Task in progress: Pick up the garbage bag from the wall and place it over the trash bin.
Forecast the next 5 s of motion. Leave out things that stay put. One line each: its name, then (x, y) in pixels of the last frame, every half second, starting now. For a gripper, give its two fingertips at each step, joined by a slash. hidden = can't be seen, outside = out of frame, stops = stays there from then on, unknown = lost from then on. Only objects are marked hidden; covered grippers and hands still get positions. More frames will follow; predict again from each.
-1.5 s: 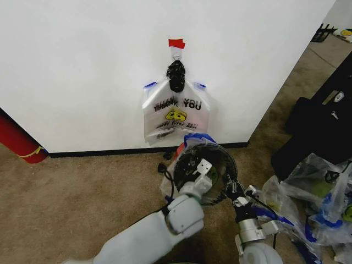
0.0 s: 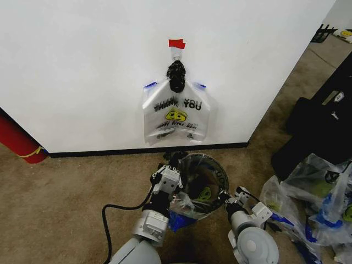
black round trash bin: (201, 185) (202, 188) (206, 189) stops
robot's left gripper: (175, 154)/(176, 154) (180, 157)/(181, 157) (185, 161)/(185, 161) (167, 165)/(167, 165) (161, 205)/(161, 205) (184, 224)/(184, 224) (205, 232)/(205, 232) (196, 223)/(196, 223) (194, 222)/(194, 222) (195, 225)/(196, 225) (179, 178)/(186, 186)
robot's right gripper: (220, 186)/(220, 186) (223, 186)/(218, 180) (234, 192)/(222, 180) (244, 177)/(230, 163) (336, 130)/(309, 117) outside/(321, 122) (311, 138)/(283, 130) (315, 132)/(286, 125) (316, 130)/(286, 124) (311, 132)/(282, 126) (309, 133)/(279, 129)

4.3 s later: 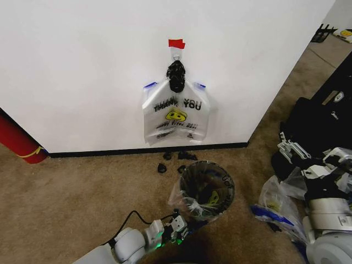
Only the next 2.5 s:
robot's left gripper: (197, 224)/(197, 224) (192, 218)/(194, 223) (140, 129)/(159, 134) (104, 124)/(133, 128) (99, 123)/(128, 126) (99, 123)/(128, 126)
robot's right gripper: (314, 131)/(285, 125) (305, 135)/(277, 130) (304, 137)/(269, 141) (289, 156)/(259, 160) (296, 157)/(262, 160) (303, 153)/(267, 157)

